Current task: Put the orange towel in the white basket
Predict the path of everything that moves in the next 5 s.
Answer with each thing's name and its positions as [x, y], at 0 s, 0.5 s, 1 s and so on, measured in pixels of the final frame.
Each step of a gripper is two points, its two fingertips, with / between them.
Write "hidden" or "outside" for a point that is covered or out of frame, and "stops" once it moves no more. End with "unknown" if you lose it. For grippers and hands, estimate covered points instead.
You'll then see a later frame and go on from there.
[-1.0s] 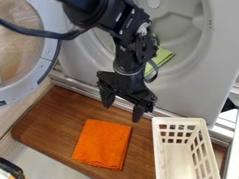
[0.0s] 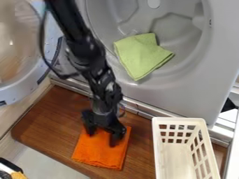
orange towel: [103, 144] [99, 145] [96, 145] [95, 146] [95, 146] [95, 146] [95, 146] [97, 146] [105, 141] [113, 136] [153, 123]
black robot gripper: [91, 136]/[112, 146] [98, 128]/[113, 135] [106, 120]/[113, 123] [114, 112]/[121, 114] [84, 131]/[103, 136] [87, 139]/[110, 149] [91, 145]/[114, 155] [94, 144]/[114, 153] [105, 137]/[119, 143] [116, 129]/[124, 134] [161, 112]/[169, 117]

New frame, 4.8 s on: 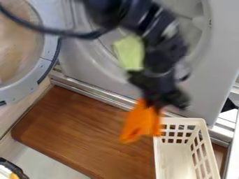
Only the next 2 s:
orange towel: [143, 120] [169, 126] [186, 134] [191, 145] [195, 155]
black robot gripper: [150, 109]/[157, 113] [178, 118]/[185, 123] [188, 122]/[201, 130] [173, 120]/[197, 135] [159, 118]/[192, 139]

